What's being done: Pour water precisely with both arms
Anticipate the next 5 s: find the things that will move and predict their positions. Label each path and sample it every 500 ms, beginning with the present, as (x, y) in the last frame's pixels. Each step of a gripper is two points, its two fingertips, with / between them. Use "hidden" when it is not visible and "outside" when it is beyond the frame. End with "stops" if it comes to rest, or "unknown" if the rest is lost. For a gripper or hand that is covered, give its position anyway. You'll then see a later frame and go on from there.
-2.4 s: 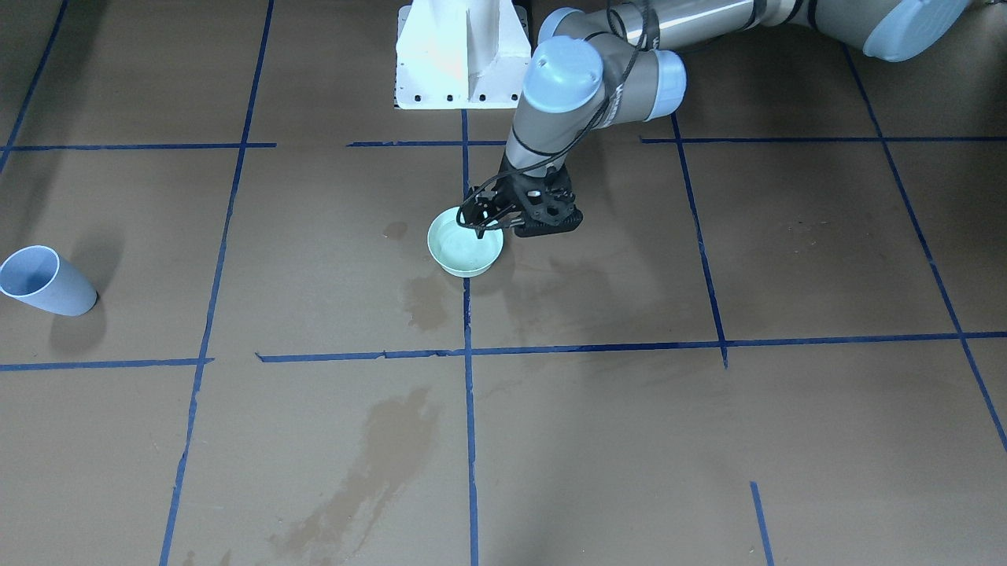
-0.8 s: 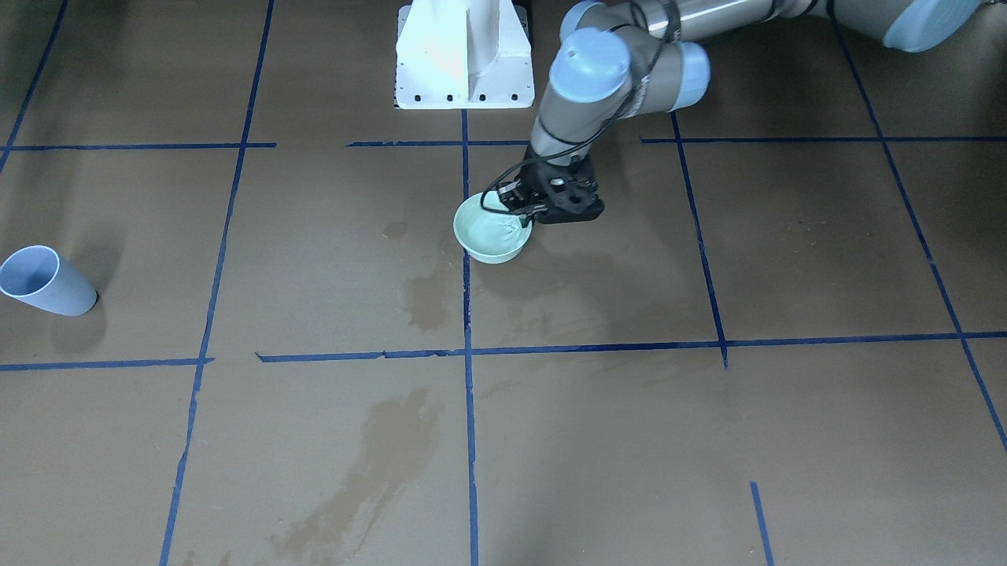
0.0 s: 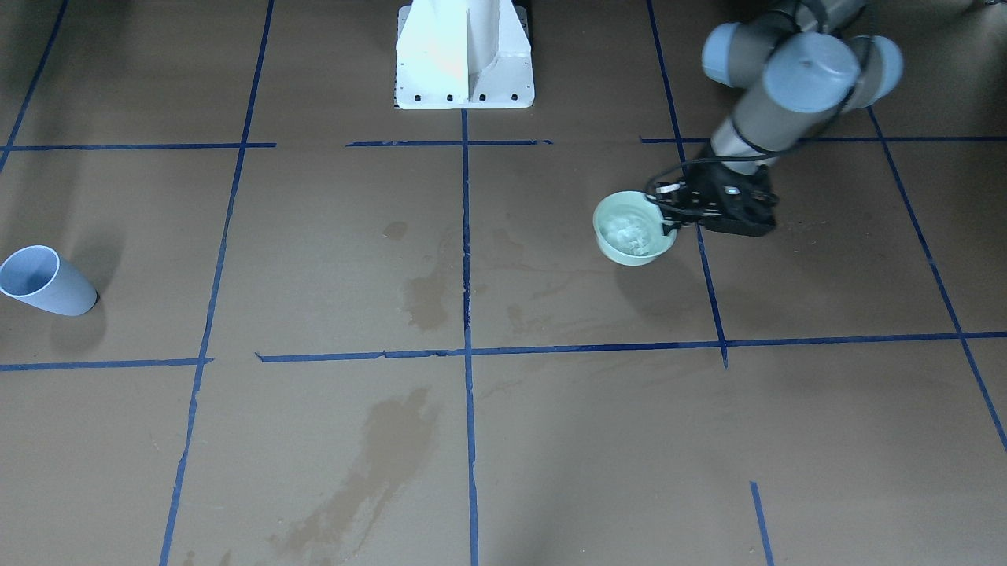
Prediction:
pale green bowl: (634, 228) (691, 231) (748, 233) (804, 236) (810, 236) stops
robot's left gripper: (665, 231)/(664, 231) (760, 238)/(758, 238) (818, 246)/(817, 246) (834, 244)/(832, 244) (845, 240)/(844, 239) (875, 245)/(849, 238) (975, 252)/(927, 244) outside outside outside outside

